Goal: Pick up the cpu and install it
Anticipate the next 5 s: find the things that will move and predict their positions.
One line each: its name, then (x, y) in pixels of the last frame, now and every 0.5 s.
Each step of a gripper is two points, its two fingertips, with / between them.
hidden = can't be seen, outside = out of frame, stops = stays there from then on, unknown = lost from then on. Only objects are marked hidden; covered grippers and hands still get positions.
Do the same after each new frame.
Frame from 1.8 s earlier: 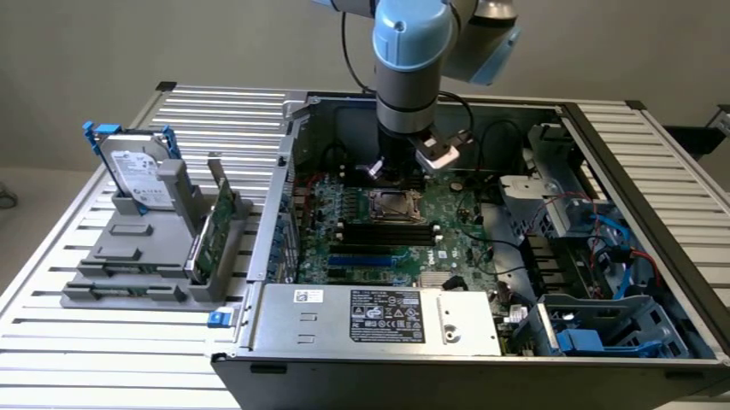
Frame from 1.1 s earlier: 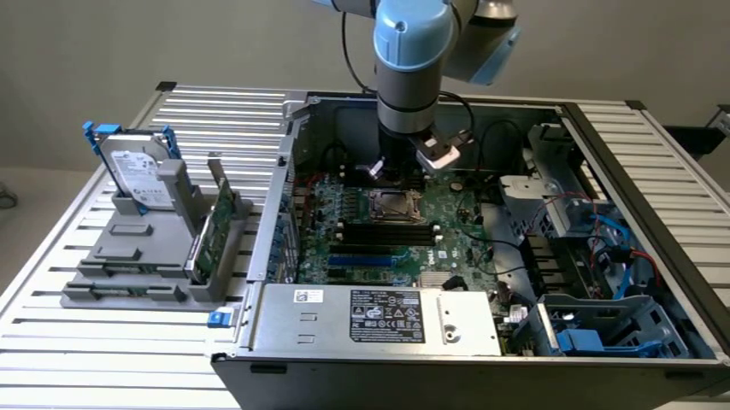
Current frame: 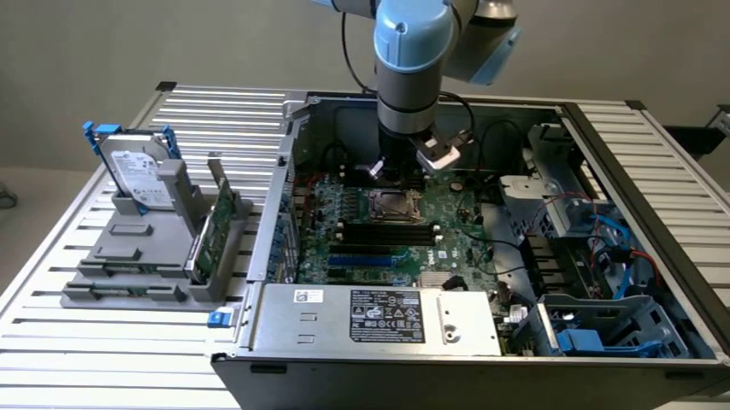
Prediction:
gripper: (401, 186)/(402, 186) (401, 185)/(402, 185) (401, 184)/(402, 184) (402, 183)/(402, 182) (402, 176)/(403, 176) (403, 173)/(403, 173) (404, 171)/(405, 171) (406, 173)/(406, 173) (407, 178)/(407, 178) (407, 182)/(408, 182) (408, 186)/(408, 186)

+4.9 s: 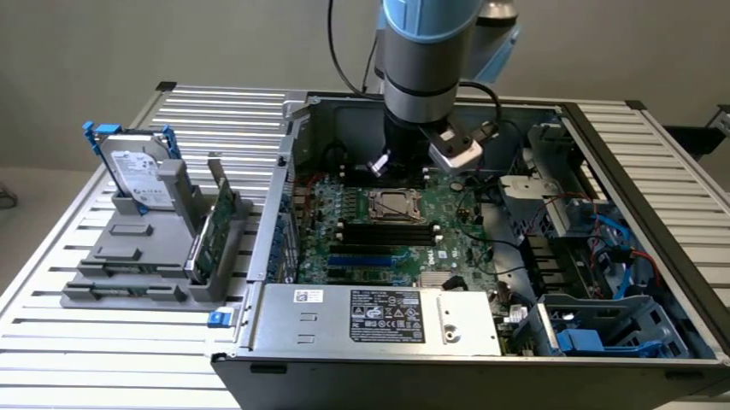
gripper: (408, 185)/(408, 185) (402, 189)/(403, 188) (394, 191)/(394, 191) (390, 195)/(390, 195) (387, 200)/(388, 200) (381, 203)/(382, 203) (378, 203)/(378, 203) stops

